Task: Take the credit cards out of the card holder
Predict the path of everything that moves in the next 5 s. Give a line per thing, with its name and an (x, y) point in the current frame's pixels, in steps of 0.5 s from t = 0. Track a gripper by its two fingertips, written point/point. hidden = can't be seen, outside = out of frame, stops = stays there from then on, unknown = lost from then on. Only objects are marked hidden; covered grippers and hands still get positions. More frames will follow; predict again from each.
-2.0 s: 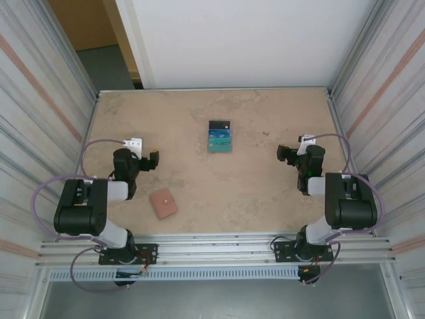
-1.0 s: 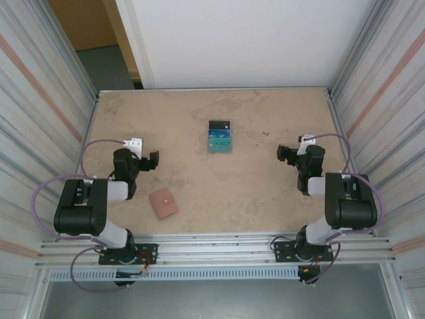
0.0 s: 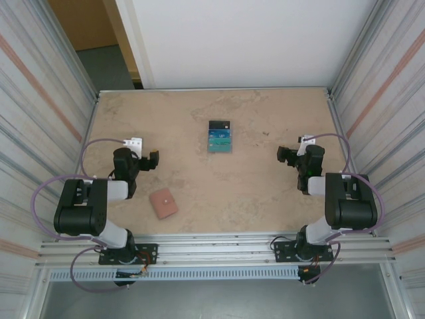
pink card holder: (163, 203) (163, 203) (163, 203) (163, 203) (164, 203) (165, 201) (166, 199) (177, 182) (188, 175) (191, 174) (193, 173)
robot's left gripper: (131, 148)/(154, 150) (121, 145)/(145, 141) (143, 176)/(167, 171) (146, 199)/(170, 194) (154, 204)/(177, 199) (155, 208)/(175, 203) (162, 199)/(179, 196) (174, 187)/(189, 188) (183, 176)/(197, 180) (185, 176)/(200, 180) (189, 174)/(204, 180)
robot's right gripper: (283, 147)/(304, 149) (291, 141)/(314, 145) (287, 139)/(309, 144) (283, 141)/(305, 146) (283, 141)/(306, 146) (283, 140)/(305, 145) (269, 139)/(292, 144) (230, 156)/(247, 163) (198, 161)/(210, 166) (189, 165)/(198, 169) (192, 168)/(195, 169)

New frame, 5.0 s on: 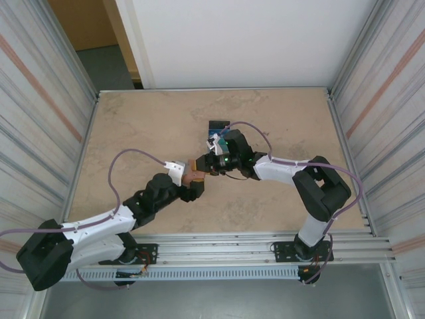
pink card holder: (193, 173) (203, 165) (210, 159) (211, 162) (206, 161) (200, 159) (196, 158) stops
robot's left gripper: (189, 174)/(204, 180) (184, 167)/(203, 175) (184, 160)/(195, 163) (203, 163)/(206, 167) (206, 166)/(207, 168) (195, 162)/(197, 163) stops
robot's right gripper: (192, 168)/(195, 169) (201, 159)/(203, 160) (210, 151)/(211, 151) (208, 155)/(209, 155) (208, 156)/(209, 156) (216, 153)/(225, 153) (200, 159)/(206, 158) (195, 158)/(201, 157) (195, 157)/(201, 156) (198, 157)/(201, 157) (200, 156)/(201, 156)

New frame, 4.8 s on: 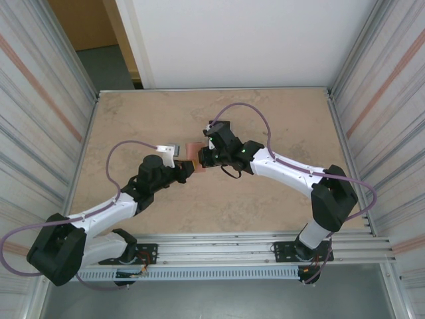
pink card holder: (196, 158) (197, 157) (197, 156) (199, 156) (200, 154) (200, 152) (200, 152) (200, 153) (202, 155) (206, 154) (207, 154)
robot's left gripper: (194, 161)/(195, 161) (193, 160)/(195, 161) (193, 158)/(194, 159) (196, 160)/(197, 161) (197, 158)/(197, 158) (196, 156)/(196, 156) (196, 156)/(197, 157) (196, 155)/(197, 156) (193, 155)/(199, 159) (198, 157)/(205, 160) (201, 158)/(206, 159)
robot's right gripper: (200, 156)/(201, 156) (201, 155)/(202, 155) (212, 153)/(215, 153) (213, 152)/(220, 152) (212, 153)/(218, 151) (211, 153)/(214, 150) (211, 153)/(212, 152) (210, 153)/(210, 153) (210, 156)/(211, 156) (216, 154)/(217, 154) (217, 155)/(219, 155)

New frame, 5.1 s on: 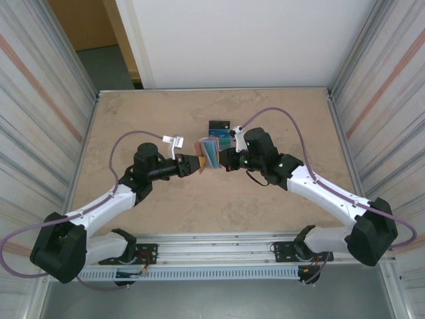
pink card holder: (207, 154) (205, 152) (206, 150) (207, 149) (209, 148) (210, 147) (210, 148) (210, 149) (210, 151) (212, 157) (213, 168)
black credit card: hidden (207, 152) (207, 152) (207, 151) hidden hidden hidden (207, 152) (206, 155) (206, 160) (206, 171)
robot's left gripper: (201, 158)/(205, 159) (202, 158)/(203, 158) (202, 157)/(202, 157) (203, 155)/(203, 155) (203, 155)/(205, 156) (204, 156)/(210, 157) (204, 155)/(212, 157) (204, 155)/(212, 156) (204, 157)/(208, 157) (205, 163)/(206, 163) (205, 172)/(206, 172)
robot's right gripper: (217, 155)/(218, 155) (214, 151)/(215, 151) (217, 149)/(219, 149) (217, 149)/(221, 148) (220, 151)/(221, 150) (220, 150)/(221, 149) (221, 150)/(222, 149) (221, 151)/(223, 151) (221, 152)/(222, 152) (225, 153)/(232, 152) (233, 155)/(248, 155)

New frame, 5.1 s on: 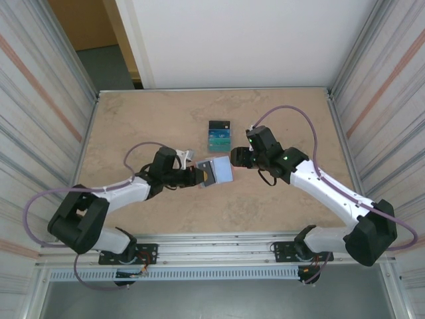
pink card holder: (214, 171) (216, 177) (216, 179) stops
robot's left gripper: (206, 177)/(208, 177) (211, 183)/(212, 183) (209, 182)/(212, 181) (198, 184)/(207, 181) (185, 183)/(206, 184) (181, 183)/(203, 184) (177, 182)/(199, 182) (179, 182)/(200, 182) (178, 182)/(200, 182) (183, 175)/(198, 177) (181, 178)/(198, 181)
robot's right gripper: (234, 156)/(248, 156) (232, 156)/(246, 157) (231, 156)/(244, 158) (227, 157)/(238, 159) (225, 164)/(232, 165) (217, 173)/(222, 174) (213, 175)/(218, 176) (211, 177)/(217, 178) (211, 178)/(217, 179) (213, 174)/(219, 175) (213, 174)/(219, 175)

